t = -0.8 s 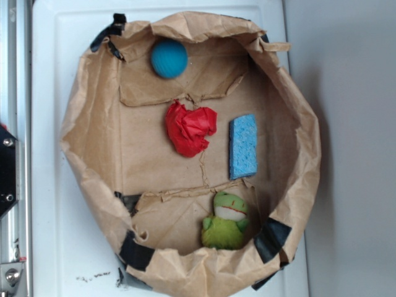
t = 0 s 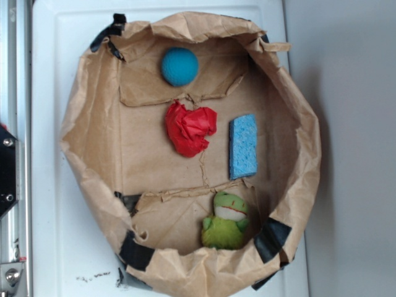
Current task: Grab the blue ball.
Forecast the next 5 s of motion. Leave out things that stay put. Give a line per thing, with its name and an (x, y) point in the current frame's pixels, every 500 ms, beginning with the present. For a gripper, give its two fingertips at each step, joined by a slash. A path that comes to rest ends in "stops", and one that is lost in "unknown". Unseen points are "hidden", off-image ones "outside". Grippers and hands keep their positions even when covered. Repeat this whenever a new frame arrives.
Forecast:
red crumpled paper: (190, 128) (190, 128) (190, 128) (190, 128) (190, 128) (190, 128) (189, 128) (187, 127) (187, 127) (183, 131) (161, 146)
black robot gripper: outside (69, 213)/(28, 155) (151, 160)/(106, 109) (193, 124)/(148, 77) (223, 123)/(178, 77) (256, 124)/(210, 80) (245, 118)/(200, 77) (226, 108)/(182, 72) (225, 104)/(184, 71) (223, 109)/(181, 74) (219, 109)/(174, 72)

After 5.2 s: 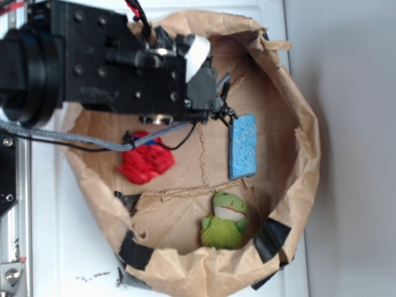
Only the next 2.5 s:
red crumpled paper: (145, 158) (153, 155) stops
black robot gripper: (218, 107)/(170, 69) (215, 90)/(169, 52) (209, 83)/(163, 46) (205, 86)/(162, 49) (205, 90)/(162, 54) (192, 99)/(147, 59)

